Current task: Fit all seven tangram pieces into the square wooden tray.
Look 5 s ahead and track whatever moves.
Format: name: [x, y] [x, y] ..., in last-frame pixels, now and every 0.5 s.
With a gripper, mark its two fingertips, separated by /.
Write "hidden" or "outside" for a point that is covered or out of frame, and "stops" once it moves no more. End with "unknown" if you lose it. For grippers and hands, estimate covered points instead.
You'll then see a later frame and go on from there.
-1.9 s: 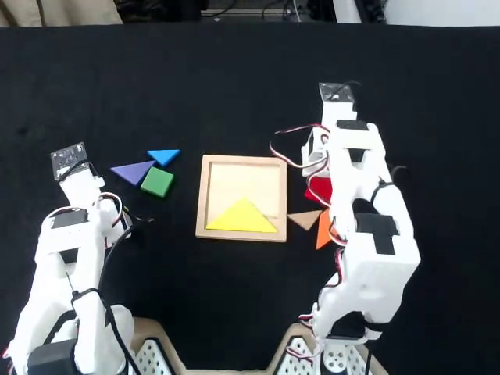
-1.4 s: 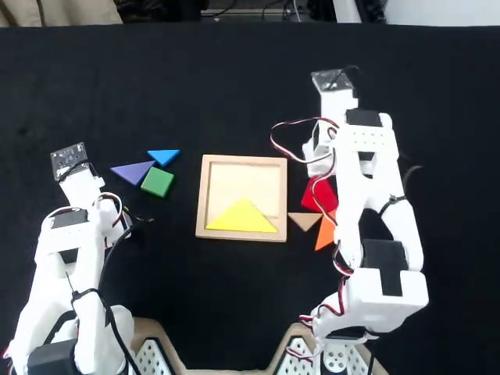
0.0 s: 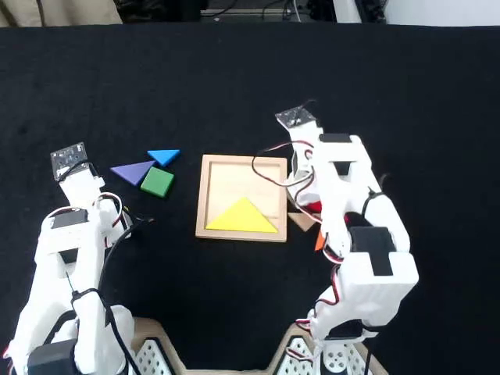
red triangle: [323, 202] [323, 192] hidden hidden hidden [223, 204] [222, 205] [221, 205] [222, 205] [217, 204] [216, 204]
right gripper: [316, 202]/[335, 193] [315, 193]/[333, 184] [276, 202]/[281, 185] [242, 210]/[236, 192] [238, 210]/[222, 184] [239, 209]/[216, 173] [244, 203]/[236, 180] [250, 197]/[255, 187] [248, 190]/[255, 184] [240, 192]/[248, 186] [233, 203]/[240, 195]

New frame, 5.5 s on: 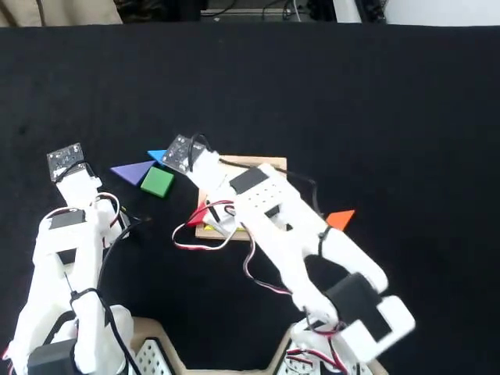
red triangle: [216, 204] [211, 202] [207, 200] [208, 197] [208, 195] [208, 195] [208, 195] [208, 195] [208, 195] [207, 194] [205, 192]
right gripper: [227, 215]/[233, 206] [224, 210]/[230, 202] [225, 206]/[231, 199] [228, 203]/[234, 196] [242, 199]/[249, 193] [244, 204]/[251, 198] [239, 209]/[246, 202] [228, 210]/[235, 203] [218, 210]/[225, 203] [216, 210]/[223, 203] [214, 208]/[221, 201]

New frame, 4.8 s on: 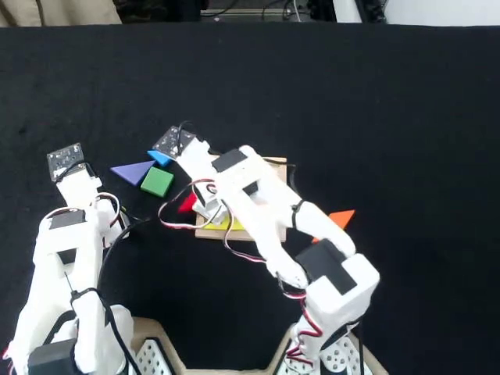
red triangle: [205, 193] [204, 191] [202, 191] [202, 190] [208, 190] [216, 189] [218, 189] [212, 193] [205, 198] [200, 203] [194, 207]
square wooden tray: [241, 198] [241, 197] [241, 195] [241, 195] [241, 195] [241, 195] [241, 195] [234, 198] [228, 202] [223, 206] [217, 209]
yellow triangle: [241, 219] [241, 218] [239, 215] [238, 214] [238, 214] [238, 214] [238, 214] [233, 218] [228, 222] [223, 226] [217, 230]
left gripper: [118, 215]/[124, 209] [118, 215]/[124, 209] [118, 215]/[124, 209] [118, 215]/[124, 209] [118, 215]/[124, 209] [118, 215]/[124, 209] [144, 187]/[152, 184] [131, 172]/[139, 169] [105, 185]/[113, 182] [78, 202]/[87, 202] [52, 220]/[61, 221]
right gripper: [214, 209]/[221, 202] [214, 208]/[221, 201] [219, 188]/[226, 182] [199, 185]/[206, 178] [209, 176]/[217, 171] [250, 158]/[259, 153] [289, 158]/[298, 155] [284, 162]/[293, 160] [290, 172]/[298, 170] [300, 184]/[309, 182] [310, 195]/[320, 193]

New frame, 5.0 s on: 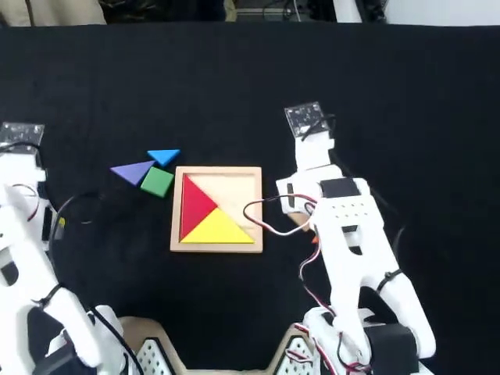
left gripper: [52, 220]/[61, 221] [137, 201]/[146, 199] [150, 200]/[159, 198] [154, 211]/[163, 210] [155, 217]/[165, 217] [155, 219]/[165, 219] [155, 219]/[165, 219] [151, 210]/[161, 210] [141, 189]/[151, 187] [133, 179]/[143, 177] [127, 177]/[136, 174]
right gripper: [310, 195]/[320, 193] [317, 191]/[327, 191] [321, 200]/[330, 199] [329, 202]/[338, 202] [332, 203]/[341, 203] [332, 203]/[341, 203] [332, 204]/[341, 204] [332, 204]/[341, 204] [332, 204]/[341, 204] [333, 206]/[342, 206] [334, 209]/[344, 208]

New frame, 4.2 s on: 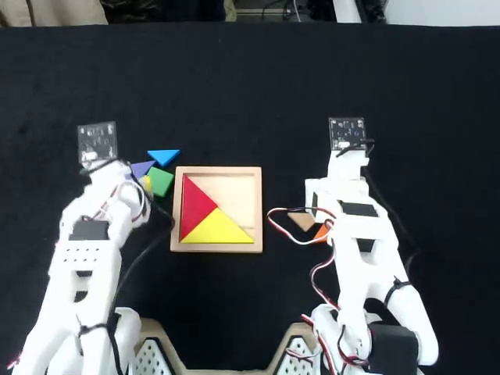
orange parallelogram: [334, 226] [333, 227] [332, 227] [332, 228] [332, 228] [333, 228] [333, 229] [334, 236] [336, 242] [337, 247] [336, 246]
left gripper: [137, 180]/[147, 178] [131, 178]/[140, 176] [124, 176]/[133, 173] [119, 174]/[128, 171] [118, 174]/[128, 171] [118, 174]/[128, 171] [118, 174]/[127, 171] [117, 171]/[126, 168] [116, 169]/[125, 165] stops
right gripper: [332, 204]/[341, 204] [333, 207]/[343, 207] [334, 211]/[344, 209] [335, 214]/[346, 212] [336, 216]/[347, 214] [337, 218]/[348, 216] [338, 221]/[349, 218] [335, 227]/[349, 219] [332, 233]/[349, 221] [330, 240]/[349, 224] [332, 245]/[353, 228]

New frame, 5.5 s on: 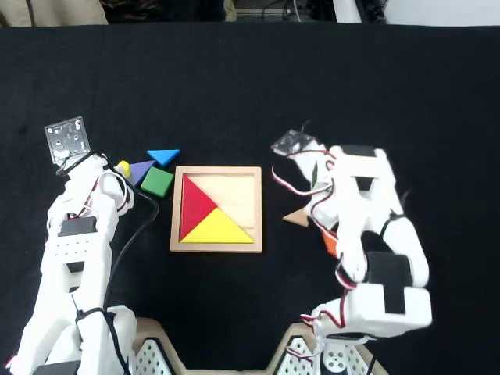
orange parallelogram: [335, 243] [338, 245] [338, 245] hidden [336, 242] [325, 237] [285, 172] [291, 165] [300, 173] stops
right gripper: [336, 234]/[354, 219] [346, 238]/[359, 218] [353, 265]/[359, 243] [350, 259]/[355, 235] [349, 243]/[353, 220] [339, 236]/[345, 217] [284, 182]/[300, 170] [288, 173]/[305, 163] [295, 176]/[313, 168] [286, 177]/[310, 166] [284, 176]/[309, 165]

